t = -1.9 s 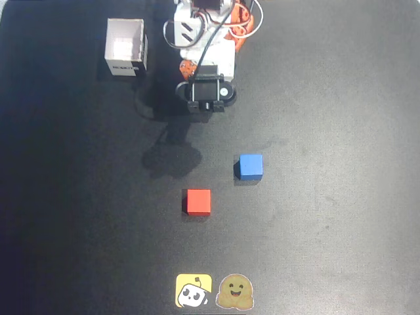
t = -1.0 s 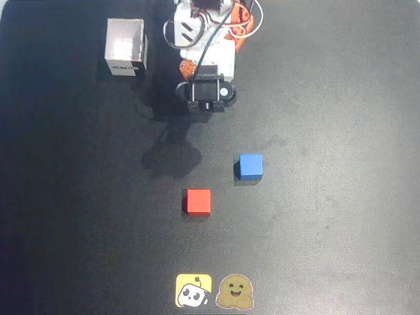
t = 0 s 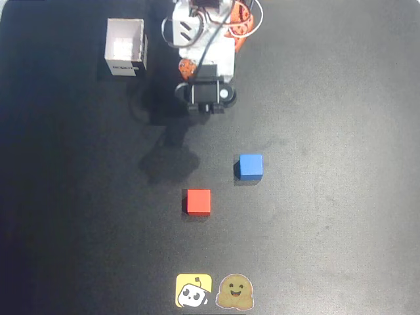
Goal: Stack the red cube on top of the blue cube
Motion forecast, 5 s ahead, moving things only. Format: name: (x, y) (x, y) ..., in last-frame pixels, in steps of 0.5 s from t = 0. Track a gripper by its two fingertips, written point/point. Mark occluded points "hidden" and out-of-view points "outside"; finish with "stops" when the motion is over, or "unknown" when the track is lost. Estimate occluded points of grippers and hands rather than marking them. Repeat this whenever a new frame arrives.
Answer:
gripper: (205, 106)/(205, 106) (202, 123)/(202, 123) (198, 152)/(199, 152) (196, 177)/(196, 177) (196, 196)/(196, 196) (206, 208)/(208, 188) (208, 212)/(211, 191) (210, 219)/(213, 199) (210, 219)/(211, 214) (210, 219)/(213, 200) (222, 215)/(231, 193)

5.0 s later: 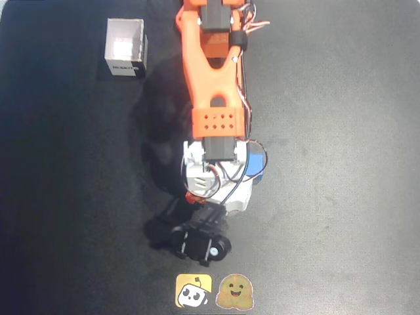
red cube: (199, 200) (201, 199) (203, 198) (205, 197) (208, 196) (211, 195) (213, 189) (244, 186) (254, 188) (253, 182) (253, 170)
gripper: (222, 215)/(231, 193) (213, 205)/(227, 184) (214, 201)/(229, 182) (218, 202)/(235, 184) (218, 203)/(230, 191) (217, 201)/(225, 191) (215, 197)/(217, 184) (251, 191)/(250, 177) (262, 191)/(261, 178) (260, 196)/(259, 182) (259, 177)/(258, 164)

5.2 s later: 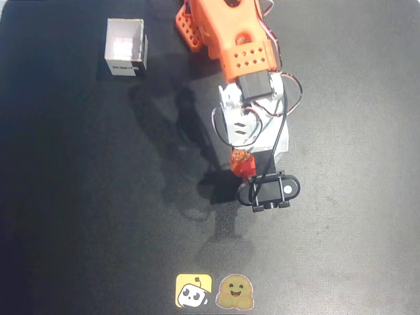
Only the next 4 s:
red cube: (253, 164) (251, 160) (249, 155) (249, 156) (251, 162) (252, 166) stops
gripper: (260, 175)/(259, 163) (260, 174)/(259, 162) (257, 165)/(255, 153) (256, 164)/(255, 152) (263, 168)/(260, 152) (264, 169)/(261, 147) (250, 155)/(248, 149) (213, 123)/(213, 122) (209, 107)/(209, 107)

